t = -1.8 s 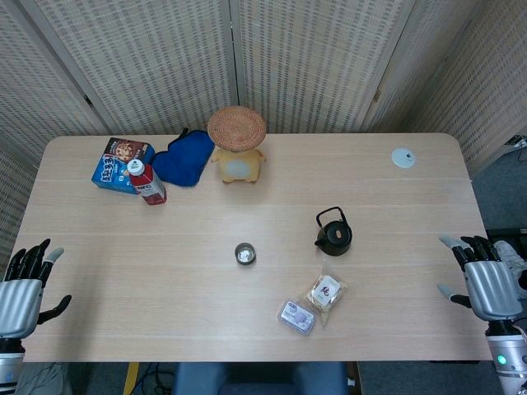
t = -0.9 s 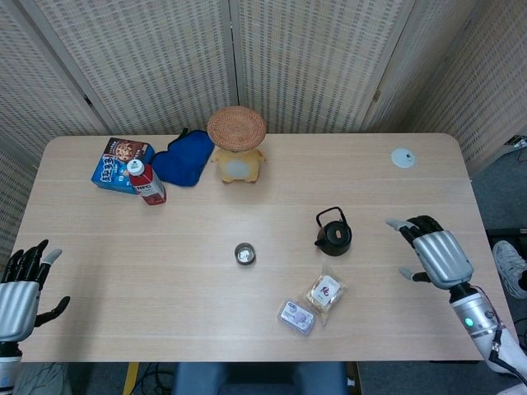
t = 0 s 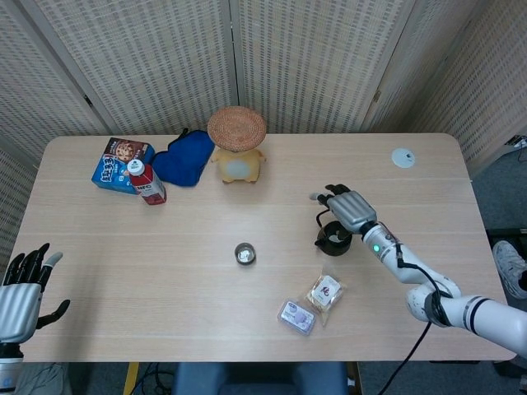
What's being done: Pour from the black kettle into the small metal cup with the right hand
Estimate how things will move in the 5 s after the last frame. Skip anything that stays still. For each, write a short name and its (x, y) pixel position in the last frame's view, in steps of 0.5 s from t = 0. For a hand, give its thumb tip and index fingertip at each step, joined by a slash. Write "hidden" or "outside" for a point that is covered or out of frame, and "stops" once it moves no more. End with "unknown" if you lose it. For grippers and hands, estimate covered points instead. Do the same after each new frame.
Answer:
right hand: (331, 238)/(311, 196) (322, 229)/(304, 194) (320, 227)/(307, 198) (322, 229)/(309, 198) (332, 246)/(316, 215) (345, 259)/(328, 230) (352, 267)/(337, 239) (346, 270)/(338, 242) (340, 269)/(337, 236) (337, 269)/(335, 239) (336, 275)/(336, 238)

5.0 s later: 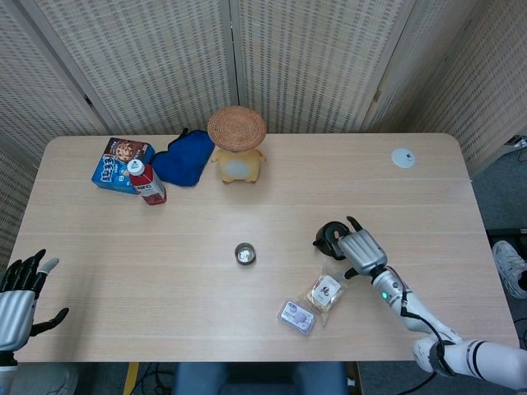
black kettle: (333, 239) (334, 242) (338, 243) (339, 244) (339, 249) (339, 244) (338, 243) (326, 241) (301, 237) (282, 232) (267, 229)
left hand: (68, 309)/(58, 259) (68, 309)/(58, 259) (70, 309)/(62, 259) (70, 310)/(61, 260) (69, 310)/(60, 260) (68, 311)/(59, 260) (68, 311)/(58, 260) (64, 312)/(53, 261) (58, 314)/(46, 263) (53, 315)/(39, 265) (52, 318)/(37, 268)
right hand: (336, 275)/(336, 237) (339, 278)/(338, 249) (345, 281)/(345, 253) (352, 274)/(343, 244) (341, 261)/(341, 243) (328, 253)/(340, 240) (323, 246)/(337, 238) (309, 240)/(324, 236) (283, 236)/(296, 233) (261, 233)/(274, 229) (247, 233)/(258, 228)

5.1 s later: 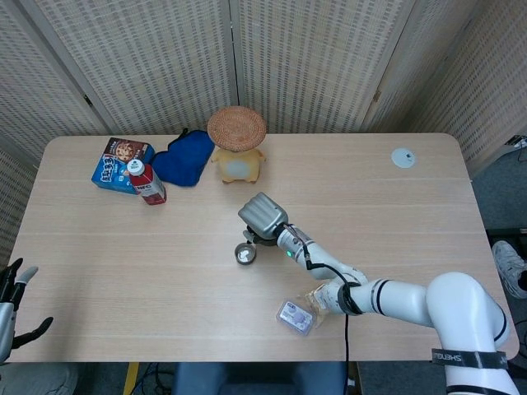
black kettle: (264, 228) (263, 226) (261, 225) (262, 225) (262, 223) (262, 221) (261, 222) (261, 225) (265, 230) (299, 228) (325, 226)
left hand: (52, 318)/(37, 268) (51, 321)/(35, 270) (50, 322)/(34, 272) (49, 322)/(33, 273) (49, 323)/(32, 273) (49, 323)/(32, 273) (50, 322)/(33, 273) (52, 322)/(36, 272) (55, 321)/(41, 270) (66, 318)/(55, 267) (75, 318)/(66, 267)
right hand: (245, 233)/(254, 228) (240, 238)/(248, 229) (237, 242)/(244, 231) (239, 244)/(244, 232) (240, 244)/(245, 231) (240, 244)/(245, 231) (238, 243)/(244, 231) (236, 242)/(244, 231) (244, 236)/(255, 229) (284, 232)/(297, 222) (314, 233)/(325, 220)

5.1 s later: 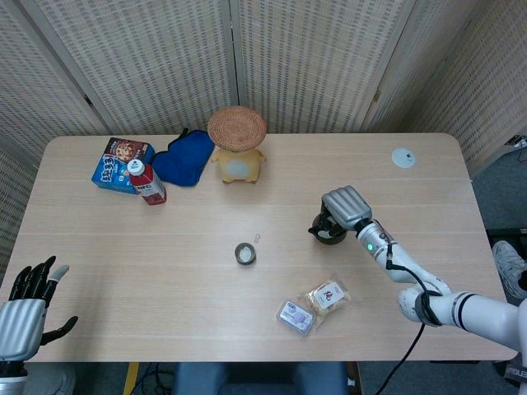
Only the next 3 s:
left hand: (77, 318)/(68, 267) (76, 318)/(68, 267) (75, 319)/(67, 268) (75, 319)/(67, 268) (75, 318)/(67, 267) (76, 313)/(68, 261) (83, 304)/(76, 253)
right hand: (319, 234)/(330, 221) (322, 237)/(330, 222) (323, 239)/(330, 224) (324, 239)/(327, 220) (324, 239)/(322, 210) (334, 231)/(329, 190) (391, 247)/(392, 199)

